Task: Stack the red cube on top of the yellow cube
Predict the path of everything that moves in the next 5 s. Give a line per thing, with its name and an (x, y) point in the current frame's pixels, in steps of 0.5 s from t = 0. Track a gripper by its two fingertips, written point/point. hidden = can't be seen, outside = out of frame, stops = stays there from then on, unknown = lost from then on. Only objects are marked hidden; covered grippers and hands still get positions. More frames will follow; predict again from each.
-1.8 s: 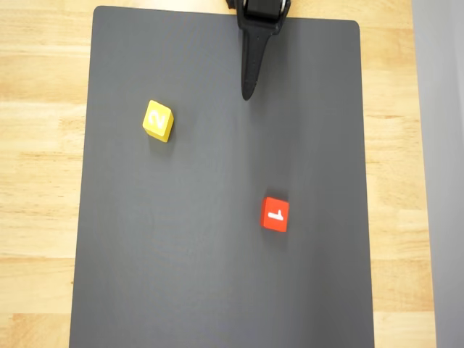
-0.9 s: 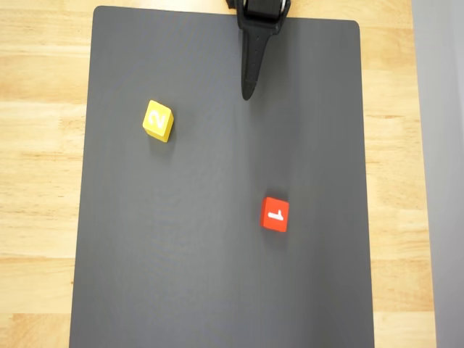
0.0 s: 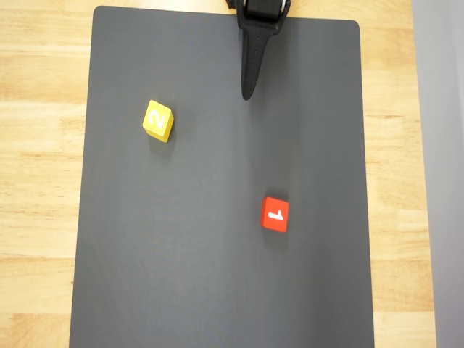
black robot gripper: (246, 99)/(246, 95) (246, 99)/(246, 95) (246, 99)/(246, 95) (246, 99)/(246, 95) (246, 99)/(246, 95) (247, 99)/(247, 95) (248, 99)/(247, 96) (249, 100)/(248, 96) (258, 113)/(251, 99) (267, 124)/(254, 105) (265, 156)/(256, 133)

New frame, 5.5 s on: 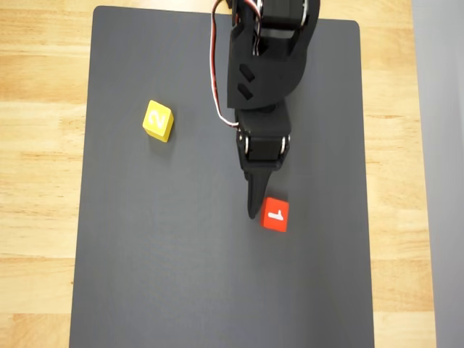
red cube: (275, 215) (275, 215) (273, 216) (273, 218) (273, 219) (273, 218) (273, 218) (261, 216) (235, 193) (191, 147) (159, 112)
black robot gripper: (252, 217)/(253, 181) (265, 225)/(263, 188) (273, 240)/(269, 202) (274, 239)/(269, 202) (275, 241)/(270, 203) (274, 242)/(270, 203) (273, 239)/(270, 205) (259, 235)/(260, 202) (230, 211)/(236, 183) (182, 163)/(192, 141) (146, 125)/(161, 109)

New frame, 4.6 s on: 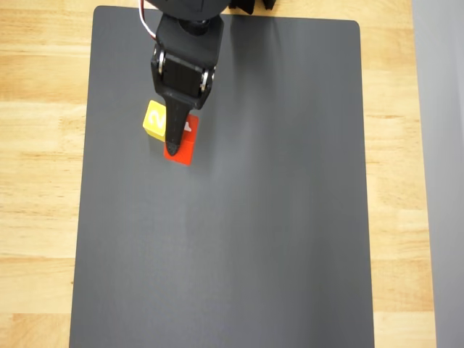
red cube: (181, 138) (153, 106) (150, 105) (148, 105) (150, 107) (150, 109) stops
black robot gripper: (172, 153)/(183, 133) (139, 117)/(156, 103) (136, 117)/(154, 102) (134, 116)/(153, 101) (136, 118)/(155, 103) (134, 125)/(157, 104) (134, 138)/(159, 103) (153, 137)/(174, 91) (226, 145)/(234, 120) (262, 111)/(261, 103) (268, 98)/(266, 94)

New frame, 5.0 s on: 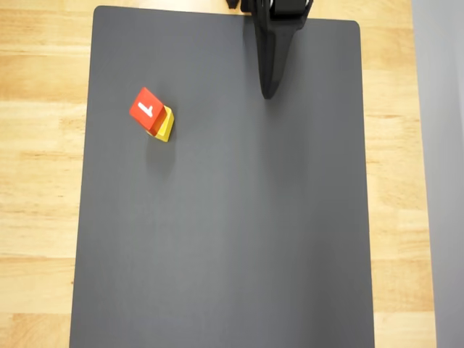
black robot gripper: (268, 98)/(266, 94) (273, 106)/(268, 99) (264, 103)/(261, 98) (256, 101)/(255, 97) stops

